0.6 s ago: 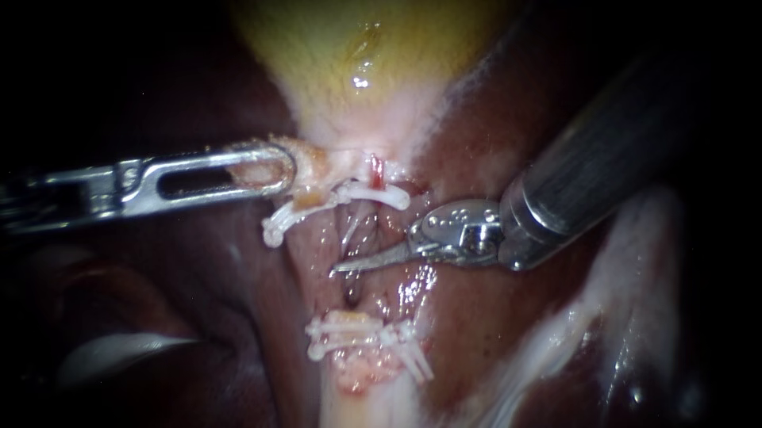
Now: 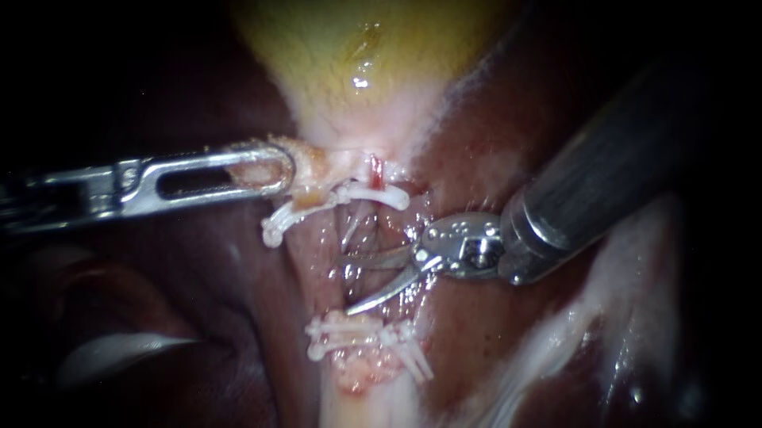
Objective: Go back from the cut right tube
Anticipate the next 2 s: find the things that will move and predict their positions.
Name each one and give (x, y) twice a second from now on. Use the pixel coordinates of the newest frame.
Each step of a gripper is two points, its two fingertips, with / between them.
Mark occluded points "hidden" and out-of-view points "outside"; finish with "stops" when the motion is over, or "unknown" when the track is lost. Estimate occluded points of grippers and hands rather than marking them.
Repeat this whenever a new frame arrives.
left gripper: (294, 169)/(290, 160) (293, 169)/(290, 160) (293, 169)/(289, 160) (302, 168)/(298, 160) (312, 168)/(307, 159)
right gripper: (342, 258)/(346, 313) (368, 250)/(374, 307) (394, 241)/(401, 302) (427, 230)/(435, 293) (461, 219)/(469, 284)

